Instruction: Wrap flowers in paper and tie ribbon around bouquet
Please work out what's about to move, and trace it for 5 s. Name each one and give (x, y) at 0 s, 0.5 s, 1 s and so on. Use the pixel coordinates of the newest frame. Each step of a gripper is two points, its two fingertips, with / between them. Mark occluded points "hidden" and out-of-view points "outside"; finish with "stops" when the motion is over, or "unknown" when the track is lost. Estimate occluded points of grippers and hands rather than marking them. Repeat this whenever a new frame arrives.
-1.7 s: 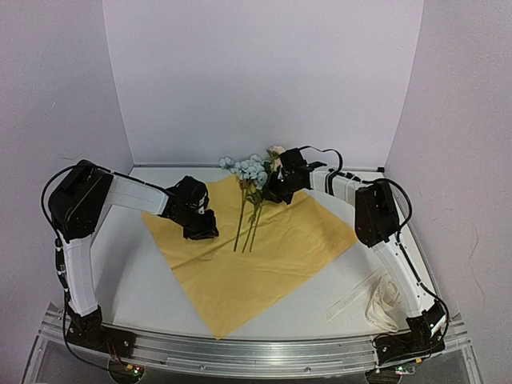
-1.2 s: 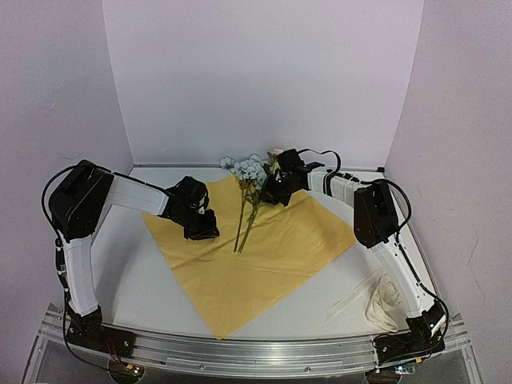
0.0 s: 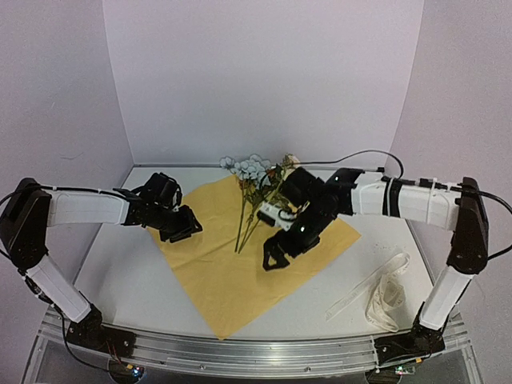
blue flower stem: (246, 186) (246, 186) (246, 186) (246, 186) (246, 187) (246, 191) (245, 195) stops
pink rose stem: (278, 187) (278, 188) (278, 188) (278, 188) (278, 190) (280, 194) (281, 198) stops
orange flower stem: (259, 196) (259, 196) (259, 196) (259, 196) (259, 196) hidden hidden hidden hidden (262, 208) (262, 208)
left gripper: (199, 231)/(202, 229) (175, 231)/(178, 228) (162, 231)/(166, 228) (162, 233)/(166, 231) (167, 234)/(170, 232) (176, 232)/(179, 229) (185, 230)/(189, 227) (201, 238)/(204, 235) (216, 254)/(219, 251) (219, 259)/(222, 256) (220, 258)/(223, 255)
right gripper: (264, 266)/(268, 270) (238, 308)/(245, 311) (225, 330)/(233, 334) (226, 327)/(231, 330) (230, 311)/(233, 314) (237, 283)/(241, 286) (245, 256)/(248, 259) (248, 239)/(252, 241) (248, 238)/(259, 236) (249, 240)/(272, 239) (251, 242)/(273, 250)

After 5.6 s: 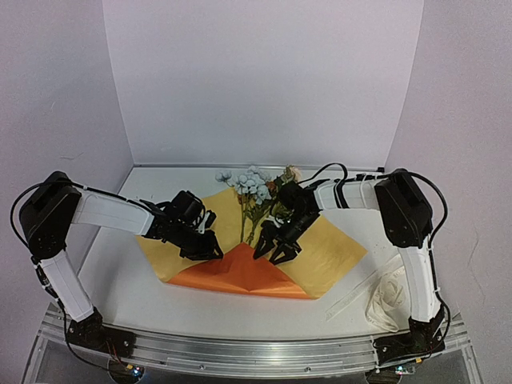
left gripper: (221, 258)/(223, 256) (222, 254)/(224, 252) (226, 241)/(229, 238) (228, 256)/(231, 252) (223, 274)/(226, 270) (222, 277)/(226, 274) (222, 278)/(226, 275) (222, 278)/(226, 275) (215, 277)/(218, 274) (190, 273)/(193, 270) (170, 269)/(173, 266)
right gripper: (254, 258)/(273, 264) (257, 260)/(260, 261) (263, 243)/(265, 245) (263, 224)/(266, 226) (264, 226)/(266, 228) (259, 240)/(262, 242) (254, 257)/(257, 259) (256, 270)/(259, 273) (265, 276)/(268, 278) (267, 277)/(270, 279) (261, 273)/(265, 275)

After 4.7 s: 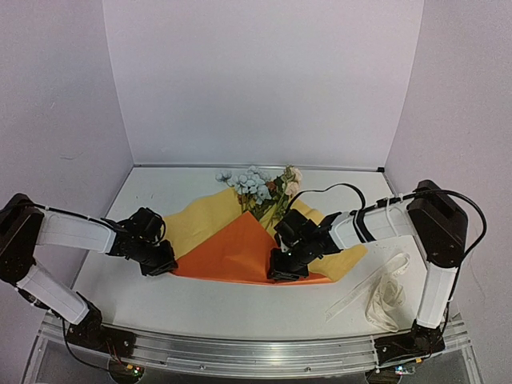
left gripper: (174, 270)/(178, 266) (166, 269)/(169, 266) (168, 263)/(171, 260) (182, 257)/(185, 253) (208, 276)/(211, 273) (209, 276)/(212, 273) (212, 275)/(215, 272) stops
right gripper: (267, 277)/(270, 279) (256, 270)/(260, 272) (248, 272)/(252, 274) (244, 280)/(247, 283) (247, 282)/(251, 284) (270, 286)/(273, 288) (308, 280)/(312, 283) (291, 275)/(295, 277) (294, 279)/(298, 281) (311, 281)/(314, 283) (331, 281)/(334, 284)

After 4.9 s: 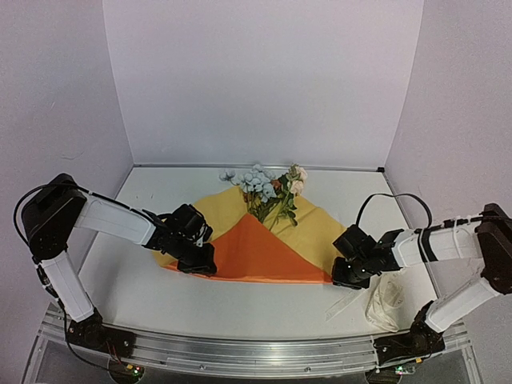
blue flower stem: (249, 196) (249, 196) (249, 196) (249, 196) (249, 196) (249, 196) (249, 196) (250, 197) (252, 198) (258, 199) (265, 199)
pink rose stem: (286, 199) (286, 199) (286, 199) (286, 199) (286, 199) (286, 199) (286, 198) (287, 199) (290, 200) (295, 201) (301, 202)
orange flower stem: (265, 206) (265, 206) (265, 206) (265, 206) (265, 206) (265, 206) (265, 206) (267, 207) (270, 208) (275, 209) (281, 210)
left gripper: (214, 274)/(217, 271) (214, 274)/(217, 271) (214, 274)/(217, 271) (214, 274)/(217, 271) (214, 274)/(217, 271) (214, 274)/(217, 271) (235, 264)/(238, 260) (258, 270)/(261, 266) (280, 281)/(284, 277) (291, 283)/(295, 280) (297, 281)/(301, 278)
right gripper: (332, 282)/(335, 284) (326, 280)/(329, 283) (332, 278)/(334, 282) (326, 277)/(328, 280) (323, 276)/(325, 279) (326, 280)/(329, 283) (332, 277)/(334, 280) (337, 276)/(339, 280) (342, 276)/(343, 281) (342, 267)/(343, 271) (339, 253)/(341, 257)

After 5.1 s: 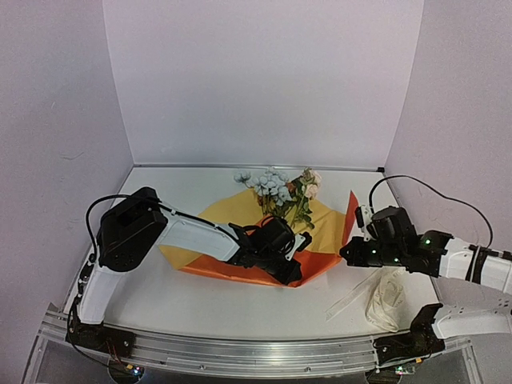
yellow and orange wrapping paper: (263, 242) (263, 243) (261, 243) (263, 243) (266, 243) (263, 242) (249, 239) (241, 239) stops
left gripper: (298, 281)/(302, 278) (300, 270)/(304, 266) (298, 257)/(302, 253) (259, 260)/(262, 256) (237, 282)/(241, 279) (237, 283)/(241, 280) (239, 283)/(243, 279) (236, 263)/(239, 260) (242, 238)/(245, 235) (247, 232)/(250, 229) (246, 232)/(248, 229)
right gripper: (339, 251)/(341, 255) (339, 249)/(340, 253) (336, 248)/(337, 251) (340, 249)/(341, 253) (348, 248)/(351, 251) (333, 244)/(336, 248) (283, 236)/(285, 239) (262, 241)/(264, 245) (256, 246)/(259, 249) (254, 249)/(257, 252) (258, 254)/(266, 261)

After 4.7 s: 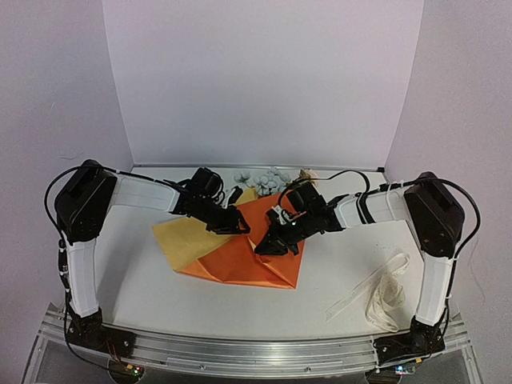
left gripper: (248, 234)/(250, 230) (245, 231)/(247, 228) (241, 235)/(243, 232) (244, 236)/(246, 233) (259, 240)/(263, 236) (263, 270)/(267, 266) (262, 272)/(266, 268) (262, 272)/(266, 268) (262, 272)/(266, 268) (261, 269)/(265, 265) (259, 264)/(263, 260)
right gripper: (254, 250)/(257, 254) (260, 257)/(273, 266) (277, 269)/(285, 275) (282, 275)/(288, 281) (282, 275)/(288, 281) (282, 275)/(288, 280) (280, 265)/(286, 270) (289, 242)/(294, 248) (298, 219)/(302, 225) (297, 220)/(301, 226) (291, 231)/(297, 237)

